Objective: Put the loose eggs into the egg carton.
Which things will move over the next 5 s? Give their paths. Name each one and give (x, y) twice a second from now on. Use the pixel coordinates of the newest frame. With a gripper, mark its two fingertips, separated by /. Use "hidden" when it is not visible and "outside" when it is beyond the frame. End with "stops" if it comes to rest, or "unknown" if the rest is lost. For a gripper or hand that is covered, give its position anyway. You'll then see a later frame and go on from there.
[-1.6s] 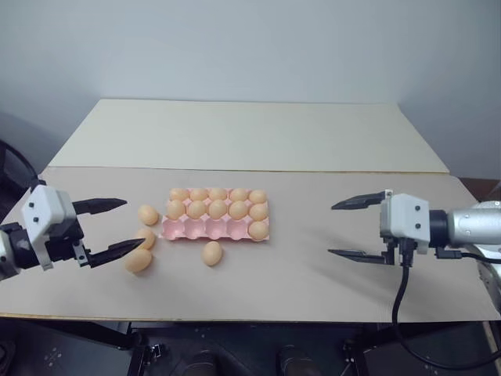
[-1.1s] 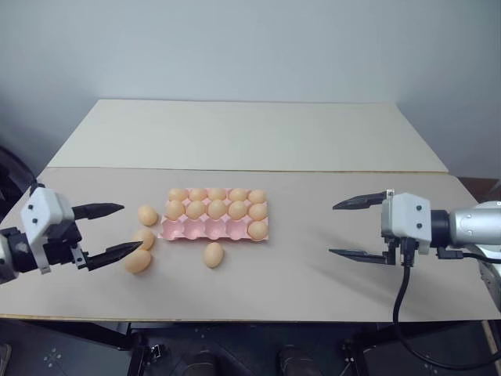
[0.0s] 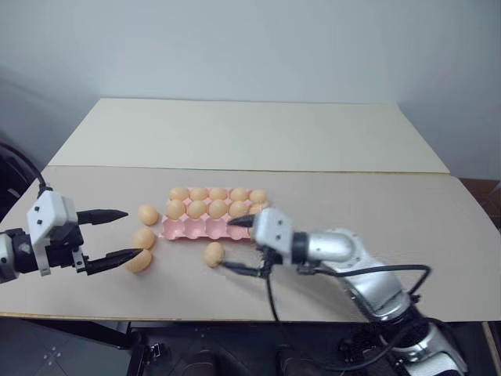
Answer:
brown egg: (214, 255) (214, 255) (214, 256) (214, 259) hidden (232, 222) (233, 220) (237, 224) stops
left gripper: (128, 214)/(143, 249) (130, 215)/(144, 250) (131, 216)/(146, 250) (132, 216)/(147, 251) (132, 216)/(147, 251) (132, 215)/(147, 250) (133, 215)/(149, 250) (113, 228)/(132, 261) (104, 241)/(125, 270) (111, 249)/(133, 272) (123, 253)/(145, 271)
right gripper: (227, 223)/(219, 263) (220, 229)/(212, 267) (214, 235)/(205, 272) (212, 242)/(203, 272) (219, 237)/(211, 260) (224, 210)/(217, 230) (225, 197)/(215, 224) (252, 207)/(243, 243) (275, 214)/(267, 252) (286, 212)/(275, 248) (292, 207)/(281, 243)

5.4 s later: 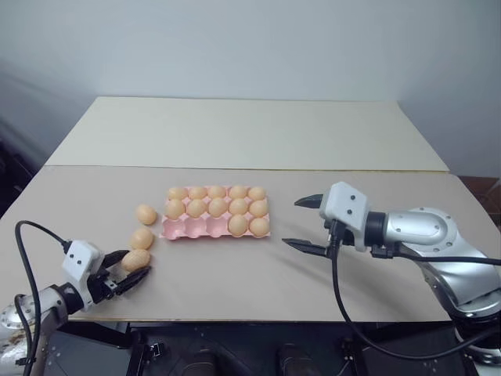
brown egg: (135, 261) (132, 261) (128, 257) (181, 221) (201, 219) (218, 226) stops
left gripper: (130, 251)/(151, 266) (127, 255)/(146, 263) (123, 249)/(144, 259) (178, 211)/(194, 228) (198, 209)/(211, 227) (210, 200)/(220, 227) (156, 204)/(168, 237) (119, 219)/(137, 247) (99, 228)/(121, 251) (136, 217)/(153, 238) (139, 220)/(157, 233)
right gripper: (294, 204)/(282, 239) (295, 201)/(283, 237) (294, 201)/(281, 235) (300, 193)/(283, 226) (309, 196)/(289, 228) (310, 197)/(290, 229) (309, 197)/(289, 230) (302, 212)/(292, 253) (301, 222)/(297, 267) (307, 218)/(298, 260) (309, 216)/(300, 258)

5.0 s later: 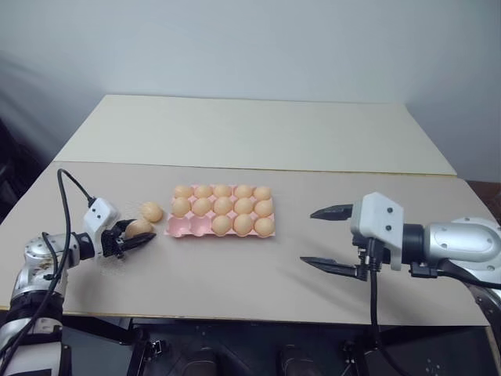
brown egg: (139, 230) (125, 243) (168, 221) (180, 219) (179, 222) stops
left gripper: (139, 220)/(157, 233) (125, 233)/(142, 248) (169, 210)/(183, 229) (174, 203)/(187, 225) (162, 198)/(174, 223) (149, 193)/(161, 221) (108, 223)/(126, 250) (97, 234)/(119, 258) (106, 228)/(129, 251) (124, 207)/(148, 227) (141, 195)/(165, 211)

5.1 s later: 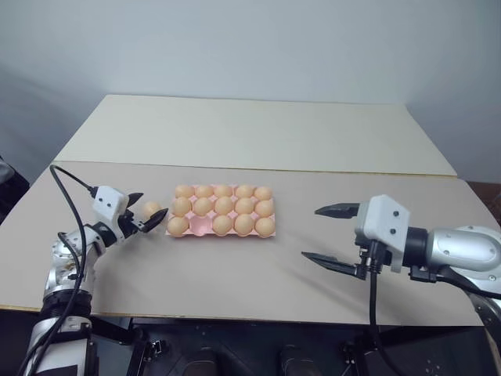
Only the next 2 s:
brown egg: (153, 211) (152, 211) (155, 211) (173, 207) (187, 213)
left gripper: (144, 193)/(168, 208) (147, 199)/(169, 211) (151, 202)/(171, 214) (171, 196)/(189, 216) (196, 201)/(201, 224)

